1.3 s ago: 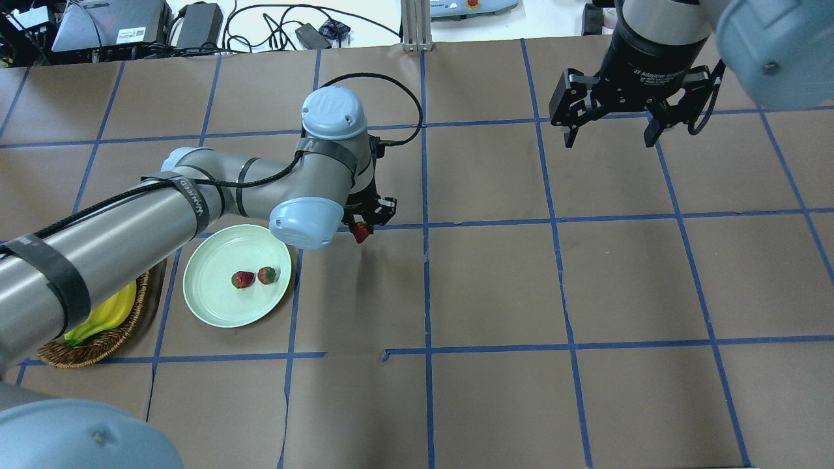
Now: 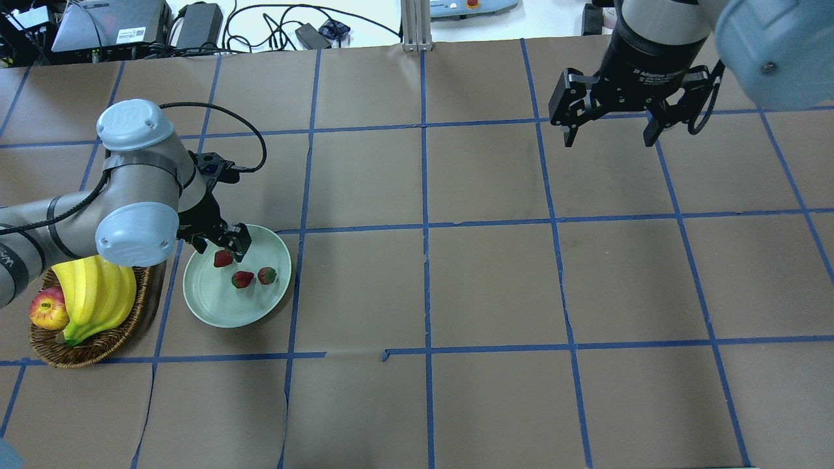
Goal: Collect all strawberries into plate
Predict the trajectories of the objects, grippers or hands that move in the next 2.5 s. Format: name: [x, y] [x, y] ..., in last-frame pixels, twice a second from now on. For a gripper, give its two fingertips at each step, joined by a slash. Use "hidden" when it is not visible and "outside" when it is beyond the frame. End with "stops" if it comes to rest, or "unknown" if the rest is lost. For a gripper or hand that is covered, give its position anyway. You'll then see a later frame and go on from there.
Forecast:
robot's left gripper: [208, 252]/[238, 258] [197, 213]/[247, 220] [224, 142]/[286, 142] [232, 139]/[297, 134] [227, 151]/[293, 145] [219, 161]/[286, 156]
robot's right gripper: [570, 141]/[643, 141] [570, 141]/[643, 141] [570, 142]/[643, 142] [564, 141]/[636, 143] [562, 128]/[634, 131] [566, 115]/[638, 119]

